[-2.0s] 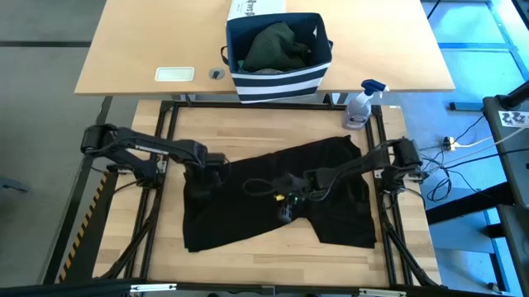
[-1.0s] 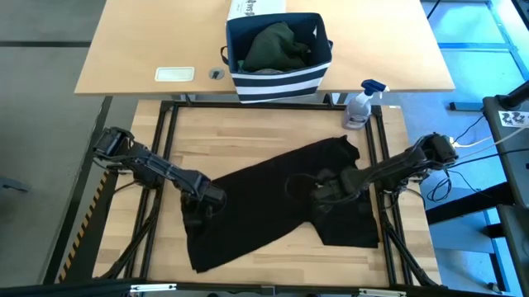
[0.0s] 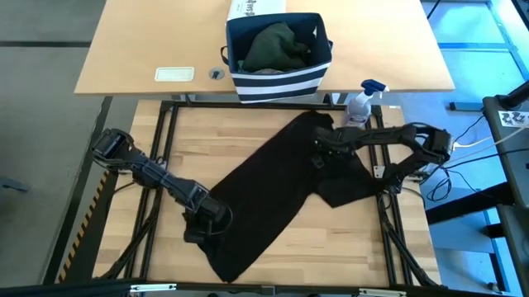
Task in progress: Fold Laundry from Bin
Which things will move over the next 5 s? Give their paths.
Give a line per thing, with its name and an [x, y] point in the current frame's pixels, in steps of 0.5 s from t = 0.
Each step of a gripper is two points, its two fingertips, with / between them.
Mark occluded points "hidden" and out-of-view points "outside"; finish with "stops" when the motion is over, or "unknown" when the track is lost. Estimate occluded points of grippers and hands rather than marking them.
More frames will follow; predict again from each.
black t-shirt: [279, 190] [278, 190] [277, 190] [276, 190] [288, 194] stops
robot's left gripper: [195, 232]/[195, 233] [194, 233]/[193, 234] [200, 204]/[200, 204] [197, 208]/[197, 208] [211, 236]/[211, 236] [209, 235]/[209, 235] [212, 240]/[212, 240] [218, 235]/[215, 241] [220, 234]/[216, 240] [223, 238]/[218, 244] [220, 240]/[215, 245]
robot's right gripper: [326, 155]/[326, 154] [313, 159]/[313, 158] [289, 178]/[289, 177] [296, 187]/[296, 187] [312, 181]/[313, 181] [292, 185]/[293, 184] [273, 204]/[273, 203] [261, 215]/[261, 214] [265, 212]/[265, 211] stops

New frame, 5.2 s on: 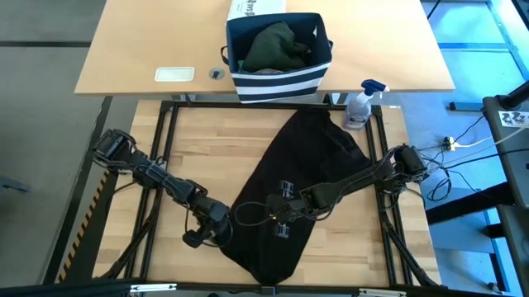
robot's left gripper: [218, 239]/[214, 244] [217, 240]/[216, 240] [225, 231]/[225, 231] [222, 228]/[222, 228] [224, 210]/[224, 210] [220, 216]/[220, 216] [216, 221]/[216, 221] [209, 205]/[209, 205] [203, 214]/[203, 214] [201, 209]/[203, 215] [204, 201]/[207, 207]
robot's right gripper: [268, 211]/[268, 210] [269, 210]/[269, 209] [269, 208]/[270, 207] [269, 202]/[270, 201] [270, 193]/[270, 192] [267, 185]/[267, 185] [274, 179]/[274, 178] [280, 178]/[281, 177] stops

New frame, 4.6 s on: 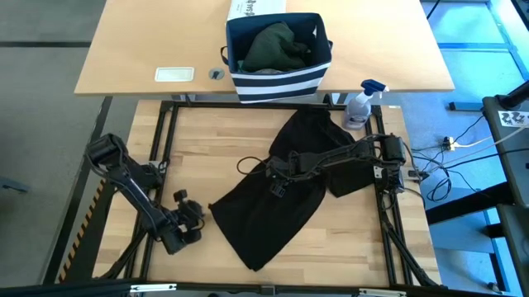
robot's left gripper: [202, 207]/[204, 214] [206, 200]/[208, 206] [215, 207]/[215, 214] [220, 218]/[219, 225] [222, 216]/[221, 216] [214, 203]/[214, 203] [199, 196]/[199, 196] [189, 195]/[189, 195] [179, 203]/[179, 209] [183, 203]/[181, 214] [188, 198]/[186, 210]
robot's right gripper: [281, 178]/[282, 177] [279, 179]/[280, 178] [278, 180]/[278, 179] [278, 180]/[278, 179] [278, 180]/[278, 179] [279, 180]/[280, 179] [281, 180]/[281, 179] [283, 179]/[284, 179] [279, 184]/[279, 183] [275, 191]/[275, 190] [273, 191]/[274, 190]

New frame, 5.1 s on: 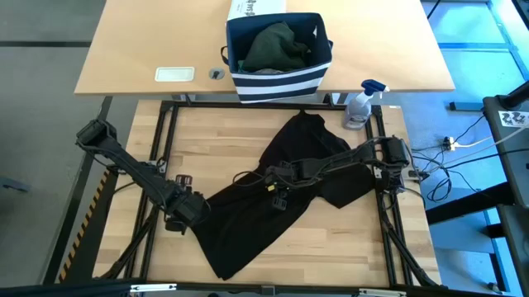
black t-shirt: [279, 191] [279, 191] [279, 191] [279, 191] [278, 191] [270, 198] [268, 200] [268, 200] [268, 200] [268, 199] [269, 195]
robot's left gripper: [187, 198]/[185, 210] [183, 199]/[181, 211] [186, 204]/[184, 214] [185, 207]/[185, 211] [183, 214]/[183, 214] [168, 231]/[167, 232] [167, 234]/[165, 241] [179, 233]/[177, 241] [215, 240]/[213, 247] [224, 246]/[222, 254] [227, 252]/[225, 260]
robot's right gripper: [271, 192]/[271, 191] [261, 195]/[261, 194] [262, 198]/[262, 197] [258, 224]/[258, 223] [267, 235]/[266, 234] [269, 240]/[269, 239] [269, 240]/[269, 239] [264, 241]/[264, 240] [264, 206]/[264, 205] [264, 162]/[265, 161] [267, 151]/[268, 150]

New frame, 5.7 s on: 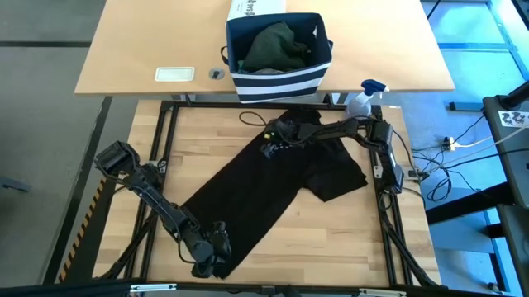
black t-shirt: [270, 191] [270, 191] [270, 191] [270, 191] [267, 198] [263, 210] [262, 210] [262, 210] [263, 208] [268, 196] [267, 190]
robot's left gripper: [227, 255]/[225, 263] [232, 251]/[230, 258] [230, 255]/[228, 262] [230, 253]/[228, 261] [219, 262]/[217, 270] [208, 266]/[205, 273] [206, 228]/[206, 236] [199, 213]/[202, 219] [201, 201]/[204, 207] [202, 179]/[206, 185] [205, 164]/[207, 170]
robot's right gripper: [270, 140]/[270, 139] [271, 149]/[271, 148] [314, 163]/[315, 163] [338, 163]/[339, 163] [340, 179]/[340, 179] [340, 209]/[340, 208] [316, 180]/[317, 179] [311, 145]/[312, 144] [320, 138]/[321, 137] [335, 139]/[336, 138] [337, 133]/[338, 133]

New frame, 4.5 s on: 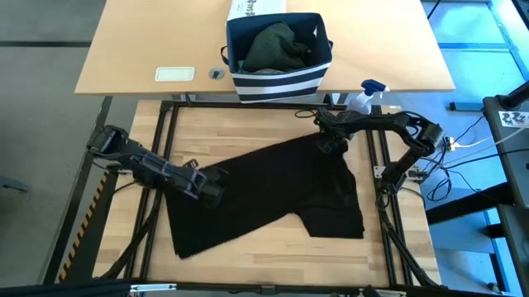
black t-shirt: [268, 196] [267, 190] [267, 184] [266, 180] stops
robot's left gripper: [202, 179]/[206, 185] [205, 164]/[207, 170] [219, 166]/[221, 173] [258, 210]/[257, 218] [245, 208]/[244, 216] [218, 196]/[219, 203] [218, 174]/[218, 181] [217, 165]/[218, 172] [248, 211]/[246, 219] [255, 219]/[254, 227] [257, 214]/[256, 222]
robot's right gripper: [335, 139]/[336, 138] [337, 133]/[338, 133] [336, 151]/[336, 151] [330, 192]/[330, 191] [331, 222]/[331, 214] [331, 230]/[331, 224] [323, 245]/[323, 240] [322, 242]/[322, 237] [323, 258]/[322, 252] [329, 273]/[326, 267] [329, 265]/[323, 246]

